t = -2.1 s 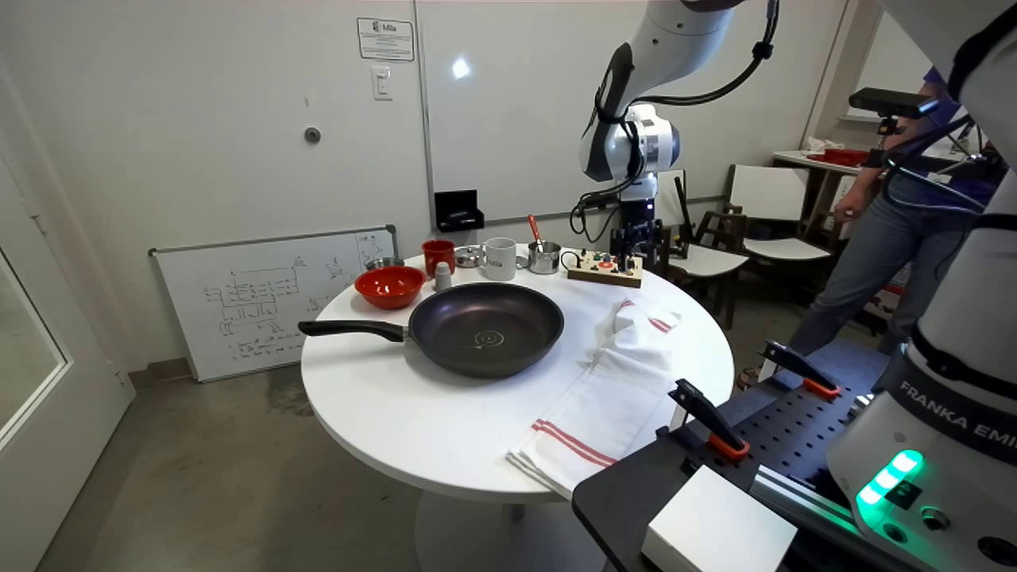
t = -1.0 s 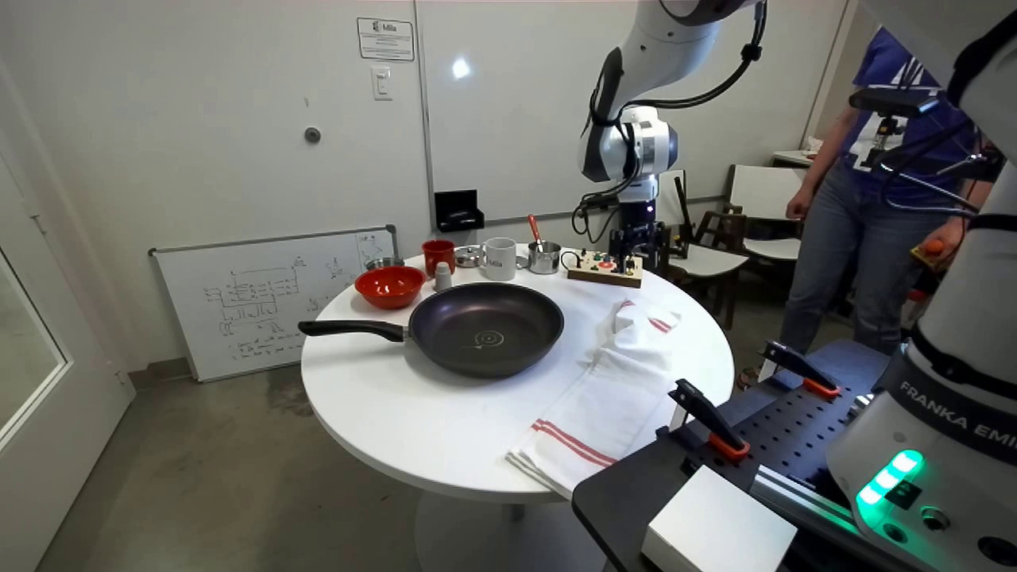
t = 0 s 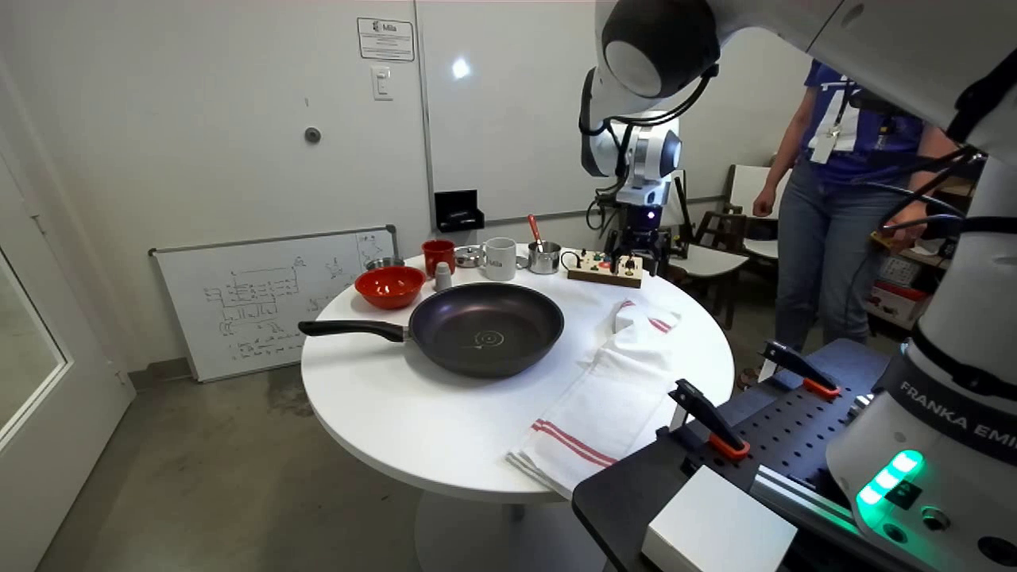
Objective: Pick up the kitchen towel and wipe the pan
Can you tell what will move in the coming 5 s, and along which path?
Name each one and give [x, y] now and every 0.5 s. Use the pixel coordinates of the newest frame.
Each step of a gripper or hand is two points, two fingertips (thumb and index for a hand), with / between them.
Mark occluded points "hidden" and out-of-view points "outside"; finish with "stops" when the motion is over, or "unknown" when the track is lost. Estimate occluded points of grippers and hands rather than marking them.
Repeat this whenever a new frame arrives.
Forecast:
human hand on the left: [768, 211]/[758, 216] [765, 210]/[755, 216] [764, 210]/[755, 214] [766, 208]/[756, 214] [788, 213]/[778, 220] [812, 219]/[801, 225] [834, 224]/[824, 230] [850, 230]/[840, 235] stops
gripper: [618, 276]/[653, 276] [613, 281]/[648, 282] [621, 287]/[657, 290] [606, 286]/[642, 292] [595, 287]/[630, 292] [621, 292]/[657, 294] [620, 293]/[657, 295] [616, 301]/[652, 304] [612, 305]/[643, 309] [624, 311]/[636, 312] [635, 300]/[637, 300]

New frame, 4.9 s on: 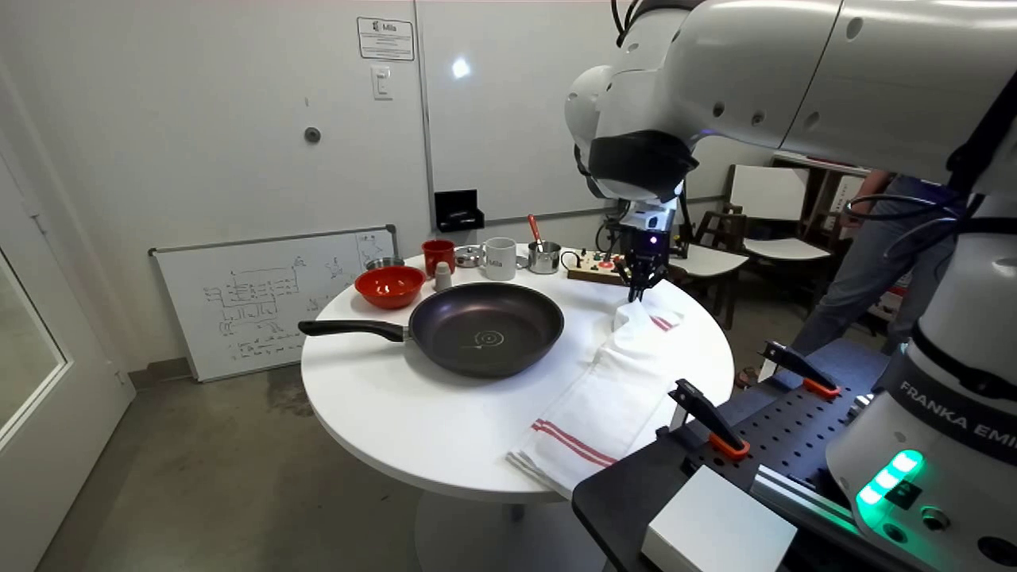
white towel with red stripes: [602, 399] [599, 390] [596, 383] [596, 381] [596, 380] [603, 375] [611, 370] [617, 365] [619, 363] stops
gripper: [636, 305]/[637, 306] [621, 286]/[622, 286] [608, 270]/[610, 271] [616, 268]/[617, 268] [614, 264]/[615, 265] [624, 257]/[626, 258] [639, 257]/[641, 257] [671, 248]/[673, 248] [662, 251]/[663, 251] [661, 244]/[663, 244] [661, 235]/[662, 235]

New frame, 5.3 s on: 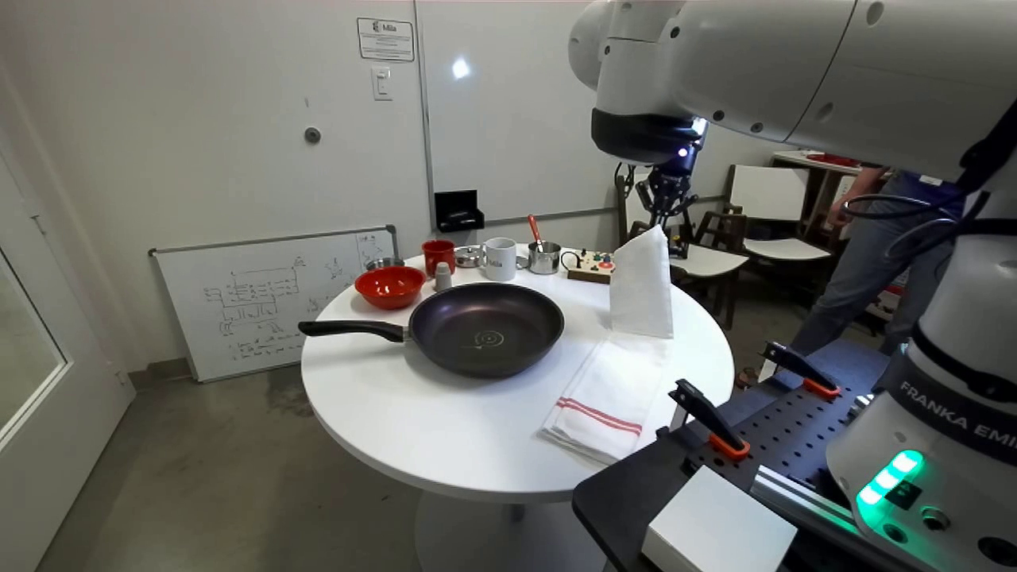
white towel with red stripes: [621, 356] [621, 362] [625, 366] [629, 370] [629, 374] [627, 378] [624, 383] stops
gripper: [657, 236]/[659, 236] [650, 251]/[651, 251] [692, 255]/[693, 255] [701, 274]/[702, 274] [692, 295]/[693, 295] [686, 294]/[686, 294] [672, 310]/[672, 310] [663, 313]/[663, 313] [653, 311]/[653, 312] [653, 310]/[653, 310] [657, 319]/[657, 319]

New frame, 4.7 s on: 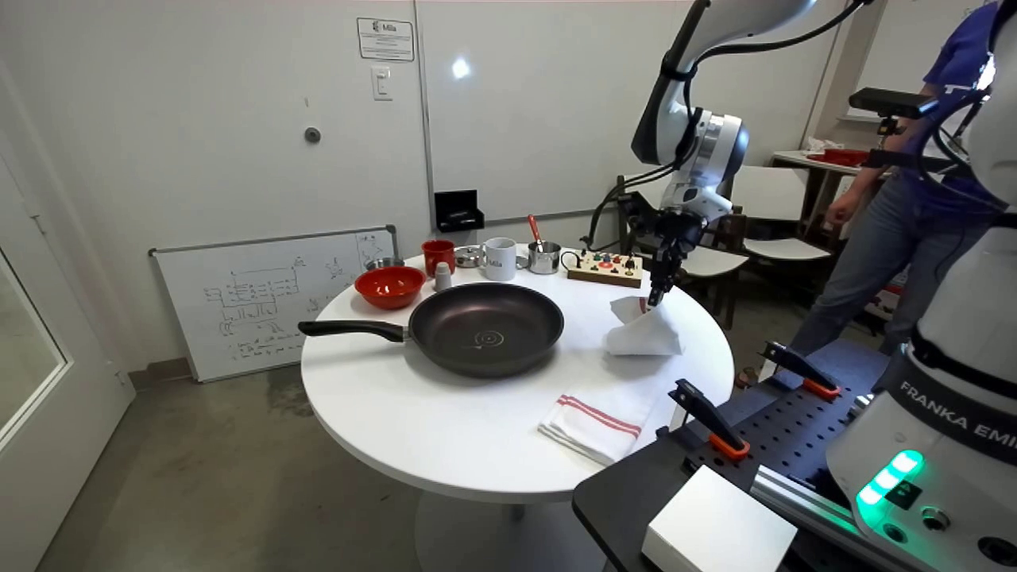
white towel with red stripes: [620, 383] [620, 386] [620, 392] [616, 396] [612, 399] stops
human hand on the left: [839, 218]/[826, 224] [826, 219]/[813, 224] [793, 211]/[782, 216] [790, 211]/[779, 216] [787, 211]/[775, 216] [788, 210]/[779, 214] outside outside outside outside outside
gripper: [655, 312]/[655, 312] [654, 321]/[655, 321] [665, 333]/[665, 333] [652, 348]/[651, 348] [644, 355]/[644, 355] [653, 370]/[652, 370] [658, 379]/[657, 379] stops

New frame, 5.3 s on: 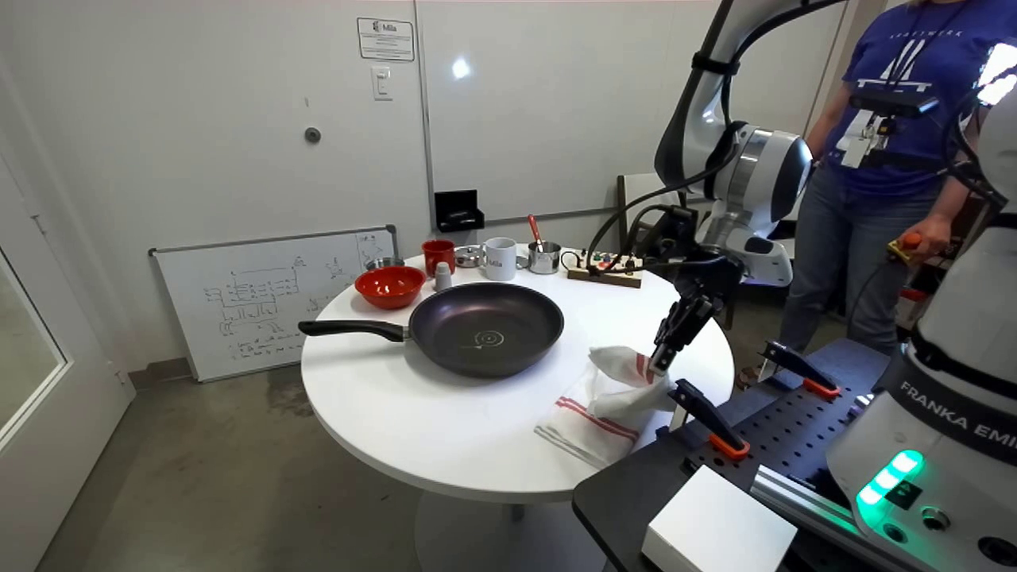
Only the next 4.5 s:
human hand on the left: outside outside outside outside outside outside outside [821, 218]/[808, 223] [851, 221]/[840, 227] [847, 219]/[834, 226]
human hand on the right: [907, 237]/[906, 256] [907, 237]/[906, 256] [907, 237]/[906, 256] [908, 237]/[906, 256] [911, 236]/[908, 255] [919, 239]/[916, 256] [931, 244]/[928, 260] [942, 249]/[939, 264] outside [974, 243]/[968, 256]
gripper: [658, 375]/[654, 376] [668, 358]/[651, 367] [668, 344]/[653, 349] [696, 319]/[684, 314] [762, 309]/[732, 306] [767, 292]/[726, 294] [755, 289]/[708, 292] [743, 286]/[696, 288] [744, 286]/[697, 288] [722, 288]/[679, 283]

